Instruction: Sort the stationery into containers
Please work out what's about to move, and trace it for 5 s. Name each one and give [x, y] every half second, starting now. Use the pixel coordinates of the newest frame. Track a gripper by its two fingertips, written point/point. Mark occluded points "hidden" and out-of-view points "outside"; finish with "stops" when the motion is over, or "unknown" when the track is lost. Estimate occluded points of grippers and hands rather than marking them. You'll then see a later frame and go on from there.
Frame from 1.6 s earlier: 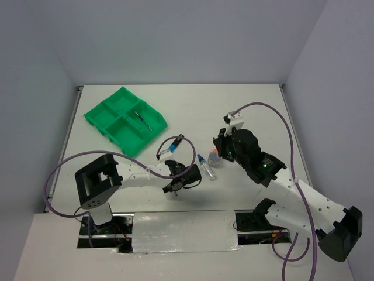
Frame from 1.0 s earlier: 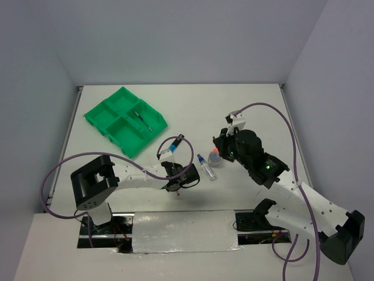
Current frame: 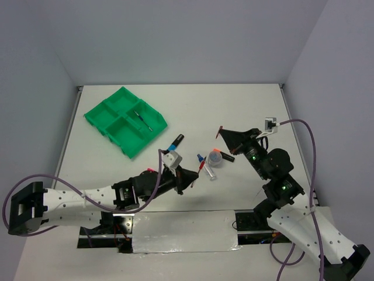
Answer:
red pen: [199, 172] [201, 167] [203, 162] [201, 160] [199, 159] [197, 159] [195, 154] [194, 150] hidden hidden [269, 180]
red pen cap: [219, 132] [213, 137] [208, 143] [205, 145] [203, 147] [200, 149] [196, 145] [193, 141] hidden hidden hidden
robot's left gripper: [197, 174]/[197, 174] [202, 167]/[202, 167] [201, 165]/[201, 165] [200, 163]/[200, 163] [198, 163]/[198, 163] [196, 162]/[196, 162] [196, 161]/[196, 161] [193, 154]/[193, 154] [188, 151]/[188, 151] [174, 149]/[191, 155] [149, 154]/[170, 157]
robot's right gripper: [220, 130]/[220, 130] [214, 136]/[214, 136] [210, 140]/[210, 140] [206, 142]/[206, 142] [204, 144]/[204, 144] [200, 146]/[200, 146] [199, 148]/[199, 148] [195, 162]/[198, 152] [202, 156]/[210, 144] [232, 134]/[249, 138] [248, 142]/[265, 153]

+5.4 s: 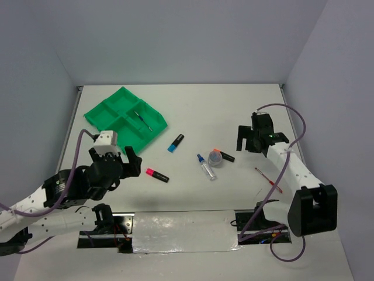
red pen: [269, 180] [269, 180] [269, 180] [268, 180] [266, 175] [257, 163] [247, 146] [234, 140] [222, 136] [215, 130] [209, 123]
red pen cap: [278, 188] [278, 188] [278, 188] [278, 188] [275, 185] [264, 173] [250, 157] [231, 151] [212, 145] [204, 134] [196, 124]
robot's left gripper: [119, 158]/[141, 158] [119, 162]/[141, 163] [119, 163]/[140, 165] [116, 165]/[138, 167] [116, 165]/[138, 167] [116, 165]/[138, 167] [117, 164]/[138, 167] [118, 163]/[140, 165] [142, 149]/[164, 152] [153, 132]/[173, 136] [174, 130]/[190, 143]
robot's right gripper: [240, 148]/[259, 150] [245, 160]/[263, 152] [251, 176]/[265, 166] [256, 181]/[266, 174] [263, 174]/[265, 173] [252, 156]/[252, 155] [245, 141]/[246, 140] [236, 127]/[237, 128] [228, 131]/[228, 131] [229, 129]/[228, 130] [217, 121]/[217, 122]

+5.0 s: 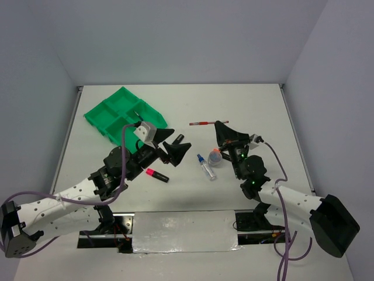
red pen: [209, 123] [197, 124] [176, 132] [173, 132] [171, 132] [167, 132] [164, 132] [160, 131] [156, 131] [162, 148] [167, 155]
red pen cap: [196, 124] [184, 127] [164, 137] [160, 137] [159, 138] hidden hidden hidden hidden hidden hidden
robot's left gripper: [174, 130]/[190, 143] [178, 127]/[194, 142] [169, 126]/[185, 142] [165, 125]/[181, 139] [167, 128]/[177, 136] [168, 130]/[171, 132] [165, 128]/[168, 129] [155, 108]/[158, 109] [159, 128]/[162, 130] [172, 153]/[174, 155] [176, 153]/[178, 155]
robot's right gripper: [217, 121]/[217, 122] [207, 119]/[206, 119] [183, 128]/[183, 129] [180, 127]/[179, 128] [178, 128]/[177, 129] [176, 127]/[175, 128] [170, 125]/[163, 135] [188, 119]/[191, 118] [189, 163]/[189, 137] [182, 168]/[181, 144] [170, 169]/[169, 160]

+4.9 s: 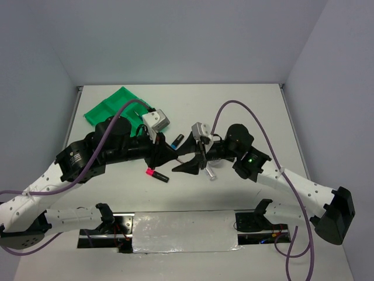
red pen: [167, 155] [167, 155] [167, 152] [167, 150] [168, 152] [168, 152] [162, 142] [161, 137] [159, 132] [153, 121] [147, 109]
red pen cap: hidden [157, 148] [158, 142] [158, 136] [159, 139] [160, 140] [155, 131] [153, 126] [151, 121] [146, 111] [141, 100]
robot's left gripper: [176, 153]/[178, 155] [169, 143]/[181, 160] [141, 123]/[159, 137] [149, 123]/[162, 136] [156, 126]/[165, 137] [164, 134]/[164, 134] [162, 127]/[162, 127] [161, 122]/[161, 122] [158, 117]/[160, 120] [98, 125]/[118, 122] [100, 148]/[123, 147]
robot's right gripper: [171, 169]/[169, 156] [166, 166]/[166, 164] [163, 156]/[163, 154] [159, 160]/[159, 159] [161, 165]/[161, 164] [162, 164]/[161, 163] [156, 156]/[156, 154] [153, 149]/[152, 147] [155, 146]/[155, 144] [145, 132]/[146, 131] [140, 108]/[141, 107]

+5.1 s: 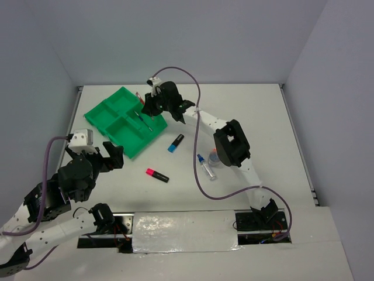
red pen: [145, 106] [147, 122] [147, 122] [147, 122] [147, 122] [147, 122] hidden [147, 122] stops
red pen cap: [139, 97] hidden [146, 116] [146, 116] [146, 116] [146, 116] hidden hidden hidden [146, 116] [146, 116]
pink highlighter: [158, 175] [158, 175] [158, 175] [158, 175] [157, 174] [150, 167] [132, 135] [124, 136] stops
robot's left gripper: [99, 147]/[122, 146] [99, 146]/[122, 144] [83, 150]/[106, 141] [79, 151]/[102, 141] [88, 148]/[111, 140] [88, 148]/[111, 140] [88, 148]/[110, 140] [87, 148]/[110, 140] [96, 145]/[118, 140] [100, 145]/[122, 141] [100, 145]/[123, 141]
robot's right gripper: [141, 112]/[144, 110] [138, 117]/[151, 110] [157, 134]/[172, 121] [147, 178]/[154, 164] [151, 171]/[152, 170] [141, 164]/[143, 160] [122, 126]/[125, 122] [117, 130]/[130, 116] [156, 114]/[175, 110] [171, 130]/[188, 134] [172, 141]/[180, 142]

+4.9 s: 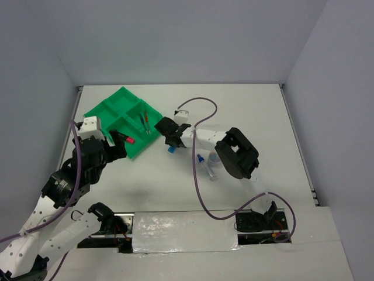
blue highlighter: [175, 143] [169, 145] [150, 148] [129, 136] [127, 138] stops
orange highlighter: hidden hidden [224, 155] hidden [224, 155] [224, 155] [224, 155] [224, 155] [224, 155] [228, 152] [231, 149]
robot's right gripper: [172, 140]/[181, 142] [175, 144]/[180, 145] [148, 148]/[153, 145] [121, 130]/[125, 126] [124, 135]/[135, 123] [203, 121]/[219, 118] [232, 146]/[248, 150] [226, 147]/[241, 143] [221, 155]/[233, 149] [223, 153]/[226, 152] [230, 129]/[236, 128]

